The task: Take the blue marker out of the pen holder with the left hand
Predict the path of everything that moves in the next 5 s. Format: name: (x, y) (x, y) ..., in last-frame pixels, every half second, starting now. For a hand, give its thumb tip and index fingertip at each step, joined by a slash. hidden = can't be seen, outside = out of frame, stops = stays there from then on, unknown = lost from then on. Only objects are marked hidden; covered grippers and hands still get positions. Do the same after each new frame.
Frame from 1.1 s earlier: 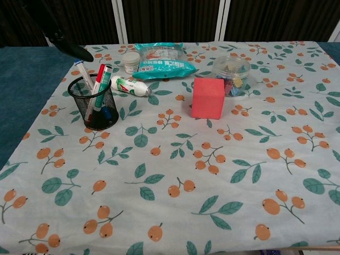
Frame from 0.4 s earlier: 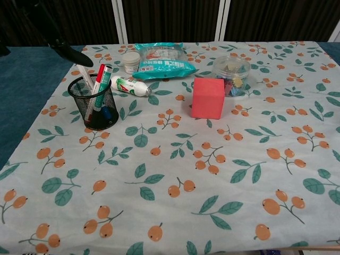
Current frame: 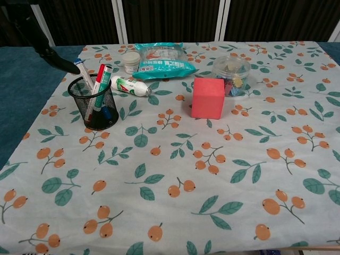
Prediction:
blue-capped white marker: (93, 90) (93, 90) (93, 90) (93, 90) (93, 90) (93, 90) (93, 90) (94, 90) (91, 77) (73, 36) (55, 37)
left five-fingered robot hand: (79, 72)/(98, 0) (44, 69)/(81, 8) (42, 66)/(63, 22) (62, 70)/(73, 40) (75, 73)/(76, 57) (80, 72)/(79, 61) (82, 75)/(80, 63) (83, 77)/(81, 65) (82, 65)/(79, 53) (62, 19)/(59, 14) (40, 19)/(37, 10)

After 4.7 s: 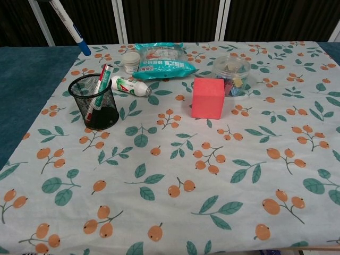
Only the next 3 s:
blue-capped white marker: (67, 21) (46, 47) (16, 90) (42, 117) (59, 111) (74, 114) (74, 115)
left five-fingered robot hand: (54, 0)/(52, 0) (31, 32)/(28, 16) (0, 76)/(0, 61) (29, 104)/(25, 89) (53, 95)/(49, 80) (57, 71)/(57, 51) outside

